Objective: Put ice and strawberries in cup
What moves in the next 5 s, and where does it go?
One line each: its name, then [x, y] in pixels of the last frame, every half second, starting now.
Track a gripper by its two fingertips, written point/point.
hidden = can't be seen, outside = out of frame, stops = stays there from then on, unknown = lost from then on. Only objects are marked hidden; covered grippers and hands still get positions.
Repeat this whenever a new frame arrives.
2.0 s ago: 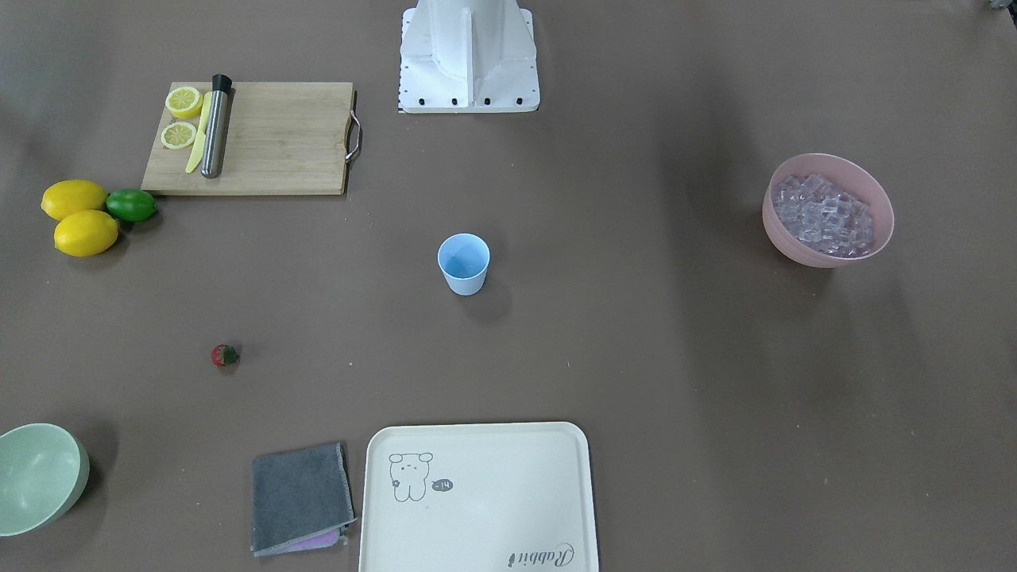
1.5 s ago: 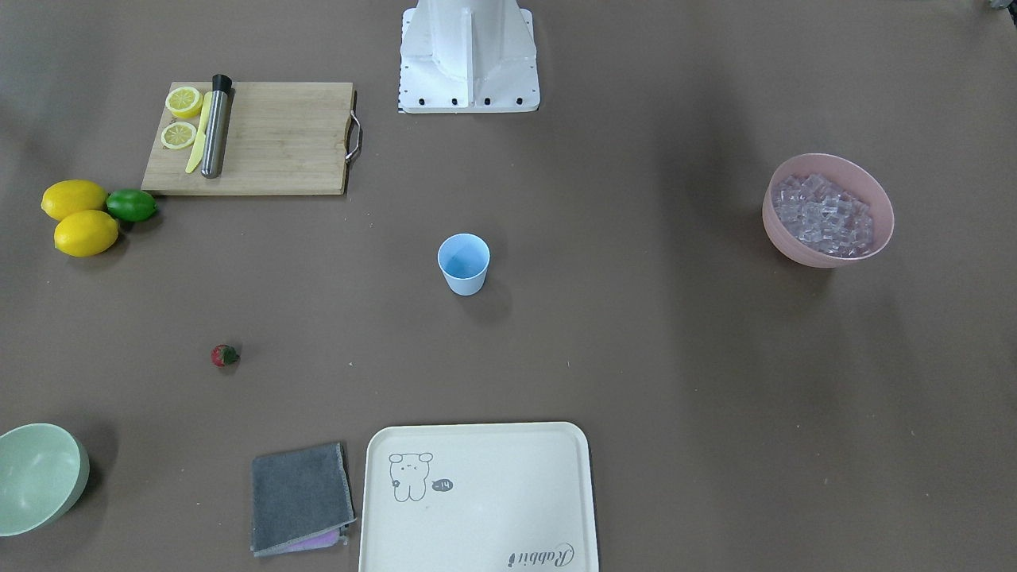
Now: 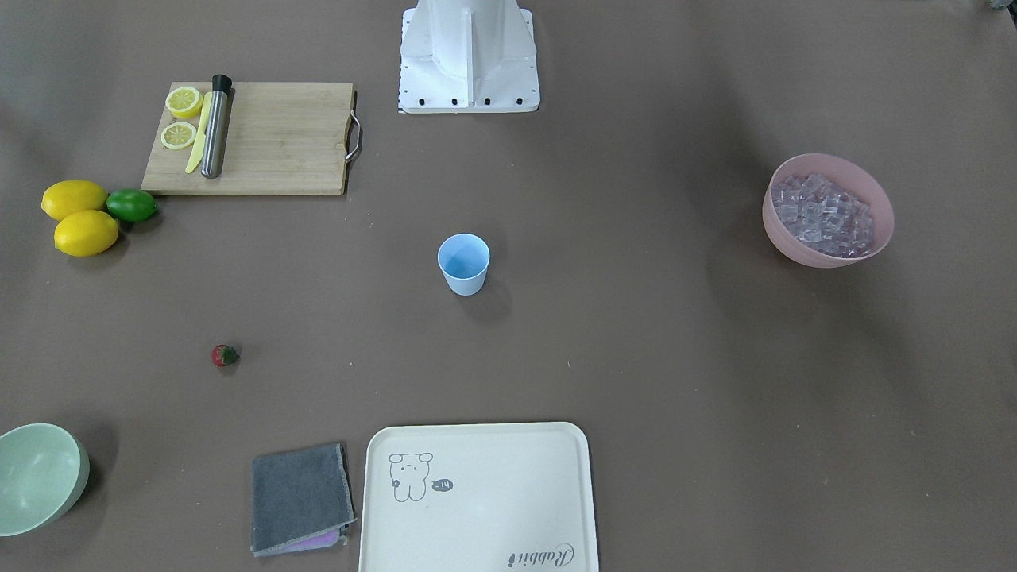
robot's left gripper: outside outside [998, 210]/[941, 193] [961, 217]/[898, 195] [914, 219]/[857, 191] [899, 212]/[846, 183] [882, 209]/[830, 183] [878, 216]/[827, 190] [858, 213]/[809, 187] stops

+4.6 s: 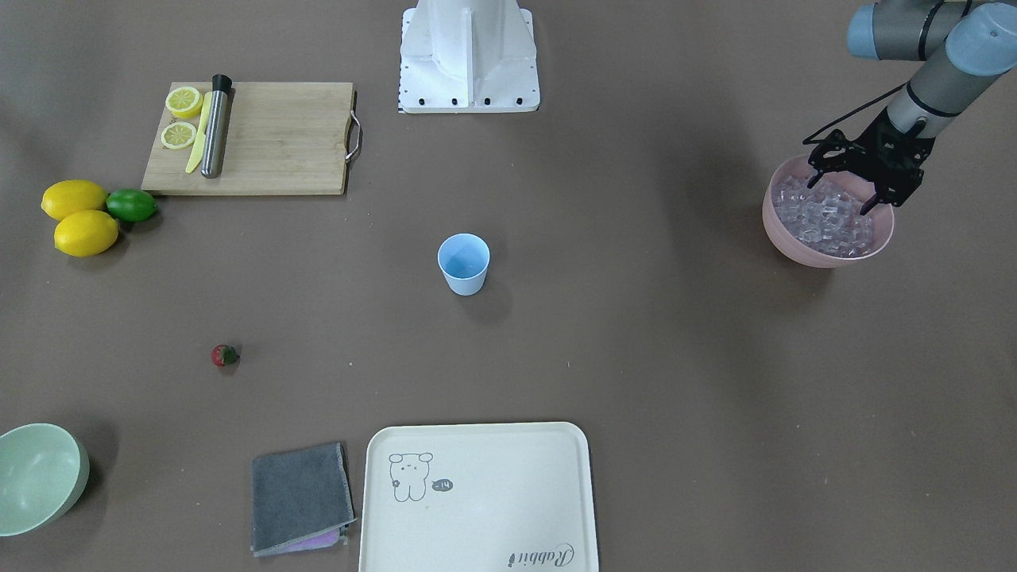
clear ice cube: [837, 207] [837, 207] [839, 206] [841, 205] [845, 207] [852, 212] [770, 224] [671, 238] [584, 241] [500, 243] [486, 242]
robot's left gripper: [863, 211]/[814, 186] [861, 214]/[816, 191] [856, 215]/[818, 196] [848, 212]/[825, 200] [861, 213]/[838, 201] [864, 220]/[840, 206] [798, 240]/[774, 226] [683, 243]/[659, 230] [566, 245]/[541, 235] [504, 246]/[478, 238] [482, 244]/[457, 235]

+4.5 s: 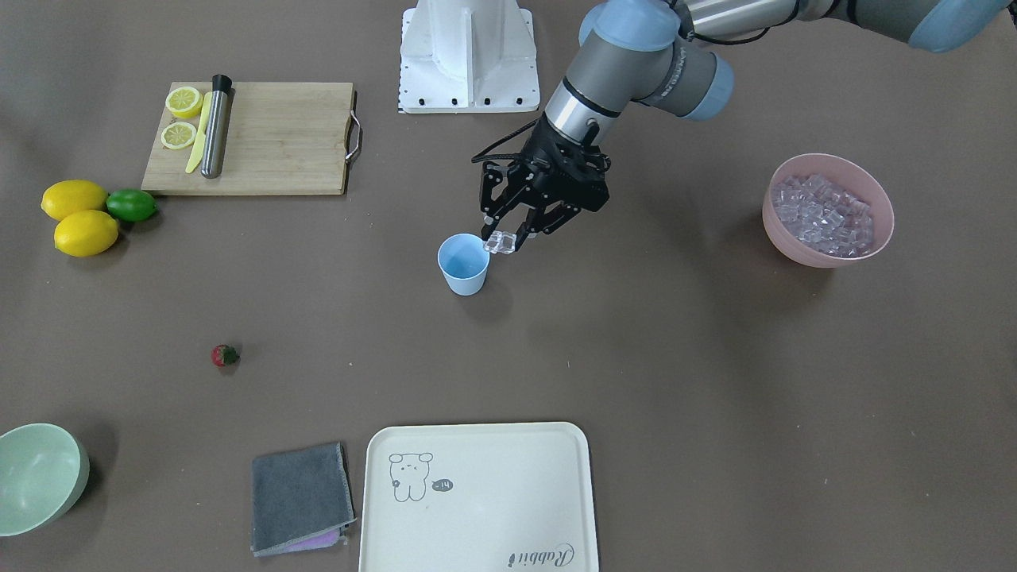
clear ice cube: [501, 243] [487, 242] [472, 241] [464, 244] [468, 258] [473, 271] stops
robot's left gripper: [505, 246]/[480, 238] [482, 244]/[457, 235] [478, 247]/[452, 239] [475, 242]/[450, 234] [497, 241]/[443, 222] [571, 228]/[514, 209] [724, 220]/[663, 201] [856, 223]/[795, 201] [877, 218]/[822, 194] [856, 201]/[809, 175] [845, 196]/[809, 175]

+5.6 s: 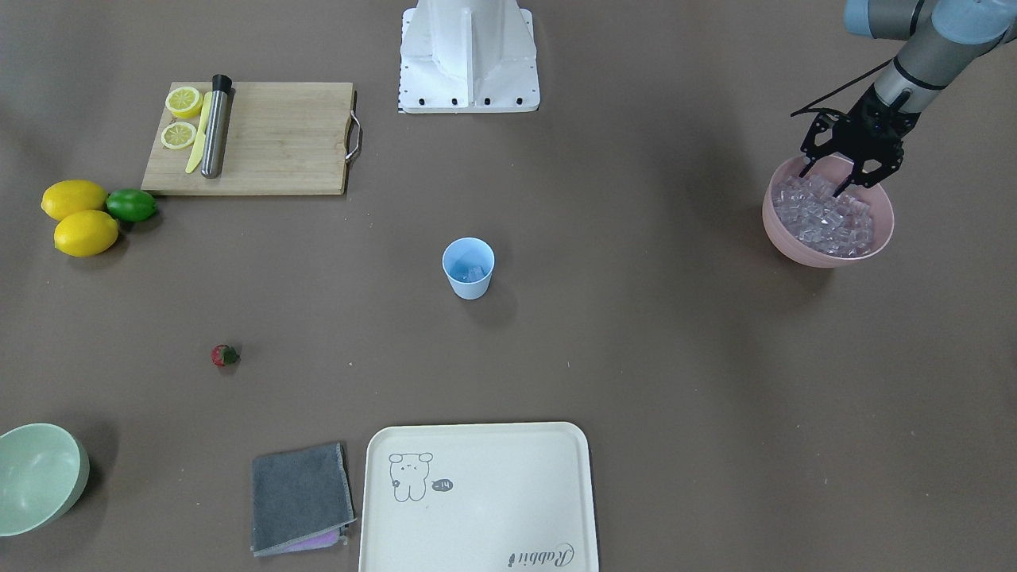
clear ice cube: [807, 186] [807, 186] [807, 186] [806, 184] [770, 187] [701, 198] [633, 212] [565, 228] [498, 244] [468, 250] [466, 255]
robot's left gripper: [836, 194]/[805, 175] [829, 192]/[801, 175] [822, 190]/[800, 176] [816, 187]/[803, 178] [810, 184]/[798, 175] [751, 209]/[738, 200] [614, 213]/[600, 205] [491, 230]/[476, 224] [481, 254]/[465, 250] [473, 252]/[457, 247] [494, 253]/[452, 237]

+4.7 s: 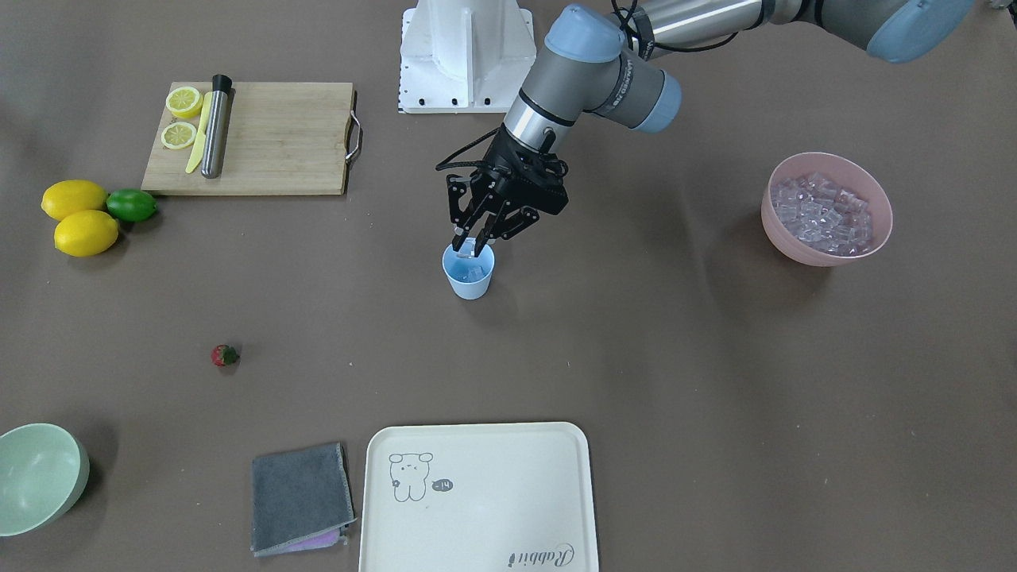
clear ice cube: [466, 249] [466, 261] [467, 272] stops
robot's left gripper: [476, 252]/[457, 245] [513, 247]/[460, 227] [628, 245]/[572, 223] [863, 243]/[801, 213] outside/[956, 196] outside/[990, 170] stops
robot's right gripper: outside outside outside outside outside [105, 292]/[36, 299] [209, 315]/[144, 323] [236, 332]/[172, 339] [247, 354]/[186, 360] [250, 354]/[195, 359] [251, 354]/[205, 358]

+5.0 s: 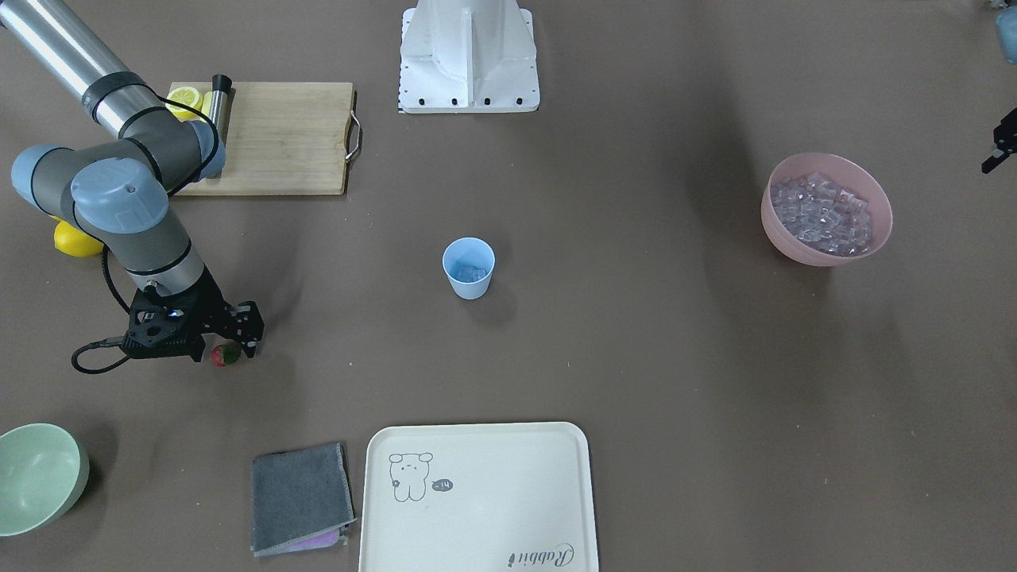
red strawberry: [226, 356] [250, 341] [333, 308] [409, 278] [456, 257] [475, 263] stops
robot's left gripper: outside/[990, 171] outside/[989, 171] outside/[988, 171] outside/[987, 170] outside/[987, 169] outside/[986, 170] outside/[985, 167] outside/[982, 160] outside/[1012, 133] outside outside
robot's right gripper: [251, 354]/[206, 358] [256, 346]/[232, 347] [338, 315]/[313, 316] [453, 260]/[430, 260] [484, 239]/[462, 239] [501, 235]/[444, 235] [445, 232]/[383, 231] [317, 254]/[250, 252] [165, 258]/[89, 265] outside outside

